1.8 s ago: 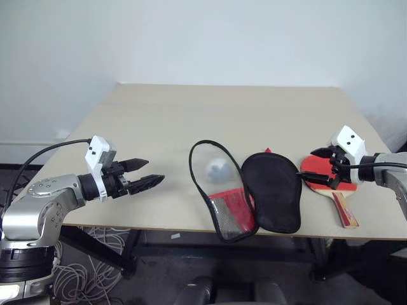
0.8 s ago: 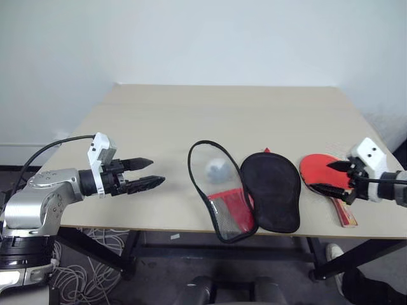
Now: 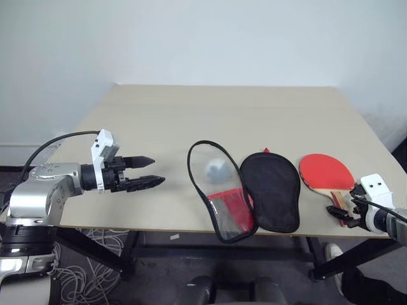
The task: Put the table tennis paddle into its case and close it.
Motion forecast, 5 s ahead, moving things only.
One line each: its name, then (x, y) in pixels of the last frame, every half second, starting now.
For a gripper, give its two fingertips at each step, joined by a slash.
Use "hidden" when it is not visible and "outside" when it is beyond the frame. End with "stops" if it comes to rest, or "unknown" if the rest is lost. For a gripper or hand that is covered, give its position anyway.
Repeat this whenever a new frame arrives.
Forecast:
red table tennis paddle: (329, 182) (331, 182) (317, 154) (273, 164) (269, 180) (270, 180) (266, 181) stops
right gripper: (326, 208)/(348, 195) (334, 202)/(345, 200) (317, 176)/(328, 174) (275, 186)/(286, 184) (274, 202)/(285, 200) (273, 201)/(284, 199) (263, 196)/(280, 193) (265, 201)/(281, 194) (268, 206)/(281, 193) stops

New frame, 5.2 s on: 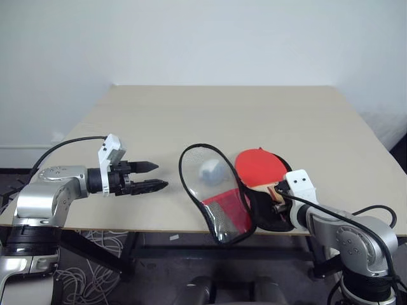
red table tennis paddle: (264, 178) (265, 179) (265, 180) (266, 181) (269, 182) stops
red and black paddle case: (240, 193) (240, 192) (241, 192) (241, 192) (242, 192) (243, 192) (245, 192) (257, 191) (268, 191) (270, 191) (272, 191)
left gripper: (159, 166)/(169, 184) (159, 165)/(169, 183) (159, 165)/(169, 182) (159, 164)/(169, 181) (159, 164)/(169, 181) (160, 168)/(169, 185) (181, 177)/(187, 190) (219, 176)/(225, 186) (258, 175)/(262, 181) (249, 193)/(261, 207) (249, 220)/(256, 225)
right gripper: (270, 205)/(280, 190) (269, 206)/(279, 191) (268, 208)/(278, 192) (269, 209)/(279, 193) (271, 204)/(283, 187) (275, 173)/(300, 157) (307, 135)/(332, 124) (312, 130)/(338, 118) (317, 124)/(344, 112) (312, 130)/(338, 118) (302, 132)/(328, 119)

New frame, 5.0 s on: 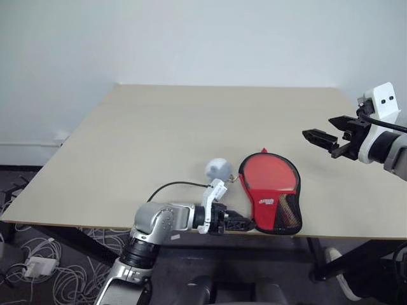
left gripper: (249, 220)/(256, 225) (260, 217)/(265, 220) (270, 214)/(275, 217) (272, 212)/(277, 216) (258, 213)/(262, 217) (249, 216)/(254, 220) (251, 212)/(255, 215) (252, 207)/(256, 210) (255, 207)/(259, 211) (264, 203)/(269, 206) (270, 201)/(275, 205)
right gripper: (302, 132)/(328, 119) (299, 133)/(325, 123) (296, 133)/(322, 124) (293, 133)/(319, 124) (287, 133)/(313, 124) (279, 134)/(304, 125) (277, 135)/(302, 126) (275, 136)/(300, 126) (273, 136)/(297, 127) stops

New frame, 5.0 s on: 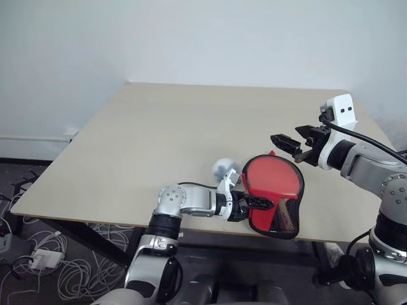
red table tennis paddle: (275, 187) (275, 187) (277, 187) (277, 187) (279, 198) (281, 215) (280, 215) (279, 215) (277, 214) (275, 212) (275, 211)
red and black paddle case: (273, 195) (273, 195) (275, 195) (275, 196) (278, 208) (280, 227) (280, 227) (279, 227) (277, 226) stops
white and blue plush zipper charm: (226, 171) (226, 171) (227, 171) (227, 171) (230, 173) (236, 175) (238, 174) (237, 174) (234, 176) (231, 178) (232, 181)
left gripper: (270, 201)/(275, 205) (263, 207)/(267, 210) (261, 210)/(265, 213) (261, 211)/(266, 214) (264, 226)/(269, 229) (266, 247)/(272, 250) (265, 245)/(270, 249) (251, 219)/(256, 222) (262, 219)/(266, 223) (272, 220)/(276, 223) (277, 220)/(281, 223)
right gripper: (270, 136)/(295, 128) (289, 179)/(308, 163) (291, 198)/(305, 175) (290, 200)/(304, 176) (288, 204)/(301, 180) (284, 209)/(296, 184) (281, 205)/(293, 180) (270, 182)/(283, 159) (253, 175)/(265, 155) (235, 168)/(247, 151) (231, 175)/(240, 157)

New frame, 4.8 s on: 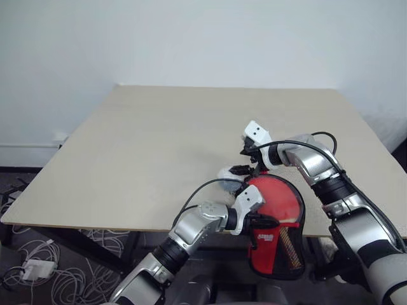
red table tennis paddle: (275, 211) (275, 211) (275, 211) (274, 211) (272, 208) (271, 205) (270, 204) (271, 202) (271, 200) stops
red and black paddle case: (274, 224) (275, 224) (274, 224) (273, 223) (272, 221) (272, 218) (272, 218) (272, 216) (272, 214) stops
white and blue plush zipper charm: (231, 179) (233, 184) (229, 187) (229, 186) (230, 178) (232, 171) (245, 161) (264, 154) (287, 157) (311, 175) (329, 196)
left gripper: (276, 220)/(280, 224) (277, 220)/(282, 223) (276, 219)/(281, 223) (275, 219)/(280, 222) (274, 217)/(279, 220) (274, 213)/(278, 216) (274, 213)/(278, 215) (274, 211)/(278, 214) (274, 209)/(279, 212) (275, 207)/(279, 209) (275, 206)/(279, 208)
right gripper: (228, 170)/(240, 153) (234, 183)/(241, 163) (232, 190)/(237, 171) (232, 190)/(236, 176) (234, 178)/(236, 173) (236, 169)/(238, 165) (246, 158)/(247, 155) (265, 151)/(266, 148) (291, 156)/(292, 153) (316, 175)/(319, 172) (335, 196)/(338, 193)

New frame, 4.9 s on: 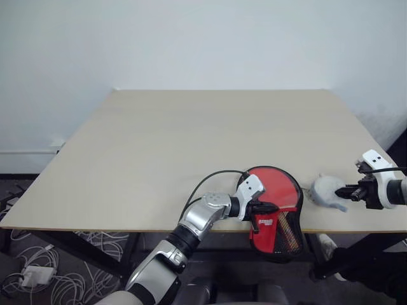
white and blue plush zipper charm: (329, 192) (330, 211) (328, 227) (320, 236) (313, 237) (310, 236) (306, 242) (299, 259) (292, 276) (285, 287) (280, 254)
left gripper: (275, 206)/(280, 208) (273, 204)/(278, 207) (268, 200)/(273, 204) (249, 190)/(253, 193) (238, 186)/(242, 189) (250, 191)/(254, 194) (267, 196)/(272, 199) (266, 195)/(270, 198) (265, 193)/(269, 197) (263, 191)/(267, 194) (256, 186)/(260, 189)
right gripper: (335, 193)/(337, 189) (336, 212)/(340, 206) (337, 228)/(341, 220) (329, 238)/(334, 228) (322, 238)/(327, 228) (318, 238)/(323, 228) (314, 244)/(319, 233) (309, 264)/(314, 255) (304, 284)/(309, 276) (298, 296)/(303, 288) (289, 257)/(294, 239)

